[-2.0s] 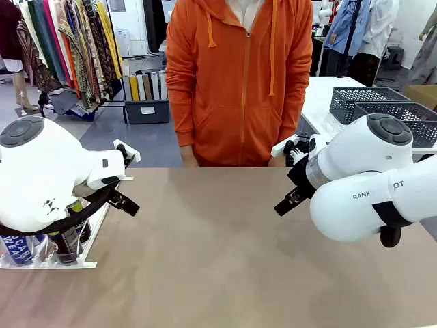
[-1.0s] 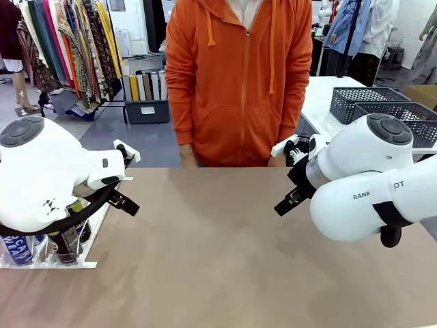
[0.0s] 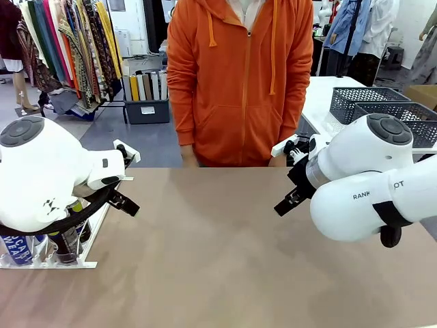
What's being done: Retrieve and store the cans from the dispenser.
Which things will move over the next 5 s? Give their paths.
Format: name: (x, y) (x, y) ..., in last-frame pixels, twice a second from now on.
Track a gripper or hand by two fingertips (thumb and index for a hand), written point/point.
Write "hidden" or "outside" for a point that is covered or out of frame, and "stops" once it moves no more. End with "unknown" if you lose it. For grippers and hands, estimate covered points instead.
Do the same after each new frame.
dark gray plastic basket: (396, 124) (396, 124) (396, 124) (396, 124) (394, 124) (392, 123) (376, 146) (362, 180) (352, 209) (357, 216) (356, 215)
hand on the left: (199, 172)/(194, 179) (204, 172)/(199, 180) (227, 171)/(222, 178) (279, 165)/(275, 172) (334, 144)/(332, 150) (390, 123)/(389, 129) (359, 132)/(358, 142) (326, 148)/(324, 163) (301, 162)/(298, 181) (286, 161)/(282, 174) (239, 158)/(234, 164)
hand on the right: (269, 174)/(274, 182) (273, 172)/(278, 180) (281, 165)/(285, 173) (295, 153)/(297, 159) (324, 127)/(327, 131) (354, 100)/(358, 103) (347, 117)/(353, 119) (348, 143)/(357, 144) (351, 165)/(362, 165) (339, 166)/(351, 166) (299, 160)/(305, 165)
robot's left gripper: (136, 215)/(114, 200) (148, 209)/(127, 208) outside outside outside outside (3, 149)/outside (60, 213)/(26, 207) (63, 220)/(28, 219) (75, 224)/(42, 223) (79, 227)/(46, 226)
robot's right gripper: (301, 197)/(279, 213) (301, 207)/(283, 205) outside outside outside stops

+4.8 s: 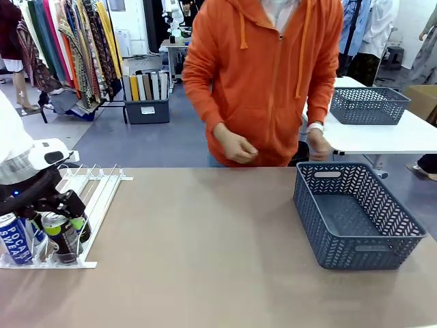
black Pepsi can: (62, 236) (62, 236) (61, 236) (50, 214) (29, 177) (23, 164) (46, 162) (109, 176) (190, 205) (225, 217) (226, 218)
black Pepsi can: (74, 218) (74, 218) (74, 218) (73, 220) (66, 230) (62, 236) stops
hand on the left: (257, 152)/(252, 158) (211, 166)/(206, 173) (190, 171)/(186, 179) (190, 170)/(186, 179) (194, 171)/(190, 179) (208, 171)/(204, 179) (216, 170)/(211, 178) outside outside outside outside
hand on the right: (312, 156)/(318, 160) (280, 166)/(285, 173) (266, 172)/(270, 180) (267, 172)/(271, 180) (272, 171)/(276, 179) (285, 172)/(289, 180) (292, 173)/(296, 181) (289, 173)/(293, 182) (282, 173)/(286, 181) stops
robot's left gripper: (78, 227)/(46, 226) (78, 228)/(48, 227) (74, 228)/(52, 228) (66, 217)/(42, 216) (33, 154)/(5, 154) (21, 147)/outside (26, 150)/outside (173, 176)/(149, 169) (235, 213)/(216, 202) (239, 216)/(221, 206) (239, 217)/(220, 207)

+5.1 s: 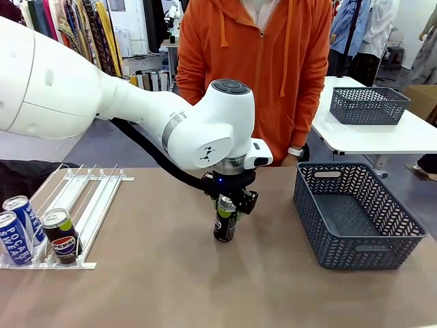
black Pepsi can: (225, 218) (224, 217) (224, 217) (224, 217) (224, 217) (268, 188) (337, 175) (348, 191) stops
hand on the left: outside outside (208, 168)/(204, 176) (233, 162)/(232, 169) (236, 194)/(226, 201) (277, 174)/(272, 184) (343, 156)/(352, 169) (357, 177)/(362, 189) (268, 137)/(267, 145) (220, 161)/(216, 169) (193, 172)/(188, 180)
hand on the right: (280, 174)/(284, 182) (281, 174)/(285, 182) (281, 174)/(285, 182) (281, 174)/(285, 182) (283, 173)/(287, 181) outside outside outside (296, 175)/(300, 183) (282, 172)/(286, 180) (274, 169)/(278, 177)
robot's left gripper: (240, 217)/(219, 206) (244, 202)/(215, 189) (207, 129)/(171, 126) (39, 83)/(31, 112) outside outside outside outside (47, 181)/(22, 197) (72, 212)/(41, 216) (68, 218)/(36, 218)

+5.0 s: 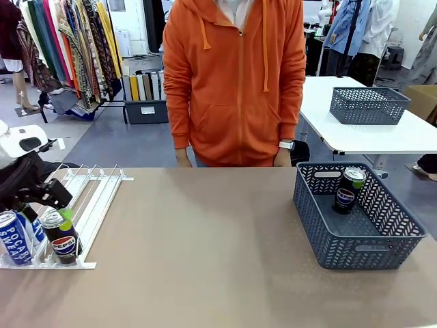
black Pepsi can: (62, 236) (62, 236) (61, 236) (61, 236) (52, 221) (33, 194) (40, 182) (69, 183) (118, 193) (180, 210) (218, 221)
hand on the left: (193, 172)/(188, 180) (192, 172)/(188, 180) (197, 172)/(193, 180) (210, 171)/(206, 179) (217, 169)/(213, 178) (216, 169)/(212, 177) (212, 169)/(208, 178) (211, 170)/(207, 179) outside outside outside
hand on the right: (274, 169)/(278, 177) (274, 171)/(279, 179) (277, 172)/(282, 180) (289, 173)/(293, 181) (294, 177)/(298, 185) (289, 178)/(293, 186) (284, 176)/(288, 185) stops
robot's left gripper: (68, 218)/(36, 218) (75, 224)/(43, 222) (76, 229)/(49, 227) (74, 229)/(53, 227) (71, 220)/(49, 219) (36, 175)/(9, 174) (32, 167)/(4, 168) (53, 171)/(26, 171) (188, 200)/(166, 194) (229, 220)/(209, 212) (230, 218)/(210, 211)

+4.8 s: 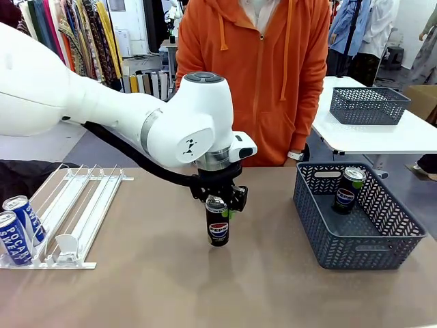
black Pepsi can: (218, 221) (217, 222) (217, 224) (216, 225) (249, 194) (287, 187) (319, 187) stops
hand on the left: outside outside outside (231, 182)/(216, 189) (258, 170)/(246, 182) (297, 170)/(293, 181) (318, 169)/(320, 177) (253, 159)/(249, 166) (195, 172)/(191, 180) (190, 173)/(186, 181) (204, 168)/(200, 175)
hand on the right: (281, 177)/(285, 185) (283, 176)/(287, 184) (285, 175)/(289, 183) (286, 174)/(290, 182) (288, 173)/(292, 181) outside outside (283, 174)/(287, 182) (273, 173)/(277, 181) (273, 170)/(277, 178) (280, 165)/(284, 171)
robot's left gripper: (231, 217)/(211, 210) (234, 216)/(206, 207) (207, 177)/(175, 169) (60, 144)/(39, 162) outside outside outside outside outside outside (13, 210)/outside

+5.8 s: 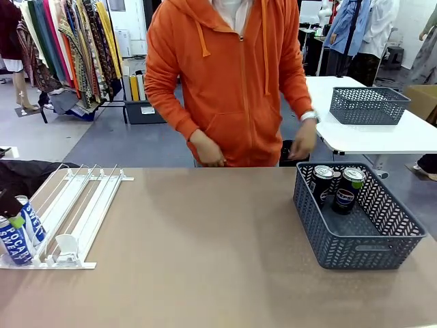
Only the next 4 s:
dark gray plastic basket: (356, 215) (356, 215) (373, 190) (386, 162) (391, 143) (395, 124) stops
black Pepsi can: (349, 191) (349, 191) (360, 169) (370, 147) (376, 134) (381, 122) stops
black Pepsi can: (319, 187) (319, 187) (337, 168) (356, 146) (367, 130) (378, 115) stops
blue Pocari Sweat can: (14, 238) (14, 238) (14, 238) (12, 231) (6, 218) (0, 205) hidden hidden (25, 176)
blue Pocari Sweat can: (25, 221) (25, 221) (27, 221) (25, 225) (21, 232) (17, 239) stops
hand on the left: (225, 161)/(223, 166) (281, 165)/(280, 184) (329, 159)/(330, 176) (349, 148)/(350, 159) (355, 138)/(353, 148) (360, 128)/(357, 137) (258, 162)/(255, 168) (202, 172)/(198, 180) (197, 178)/(192, 186)
hand on the right: (290, 156)/(296, 160) (341, 168)/(353, 170) (363, 150)/(377, 149) (360, 128)/(370, 129) (355, 116)/(358, 122) (349, 104)/(346, 115) (296, 156)/(298, 163) (279, 168)/(283, 176) (277, 172)/(281, 180)
robot's left gripper: (19, 225)/outside (22, 229)/outside (23, 231)/outside (21, 231)/(2, 230) (19, 229)/(1, 228) outside outside outside (101, 175)/(84, 170)

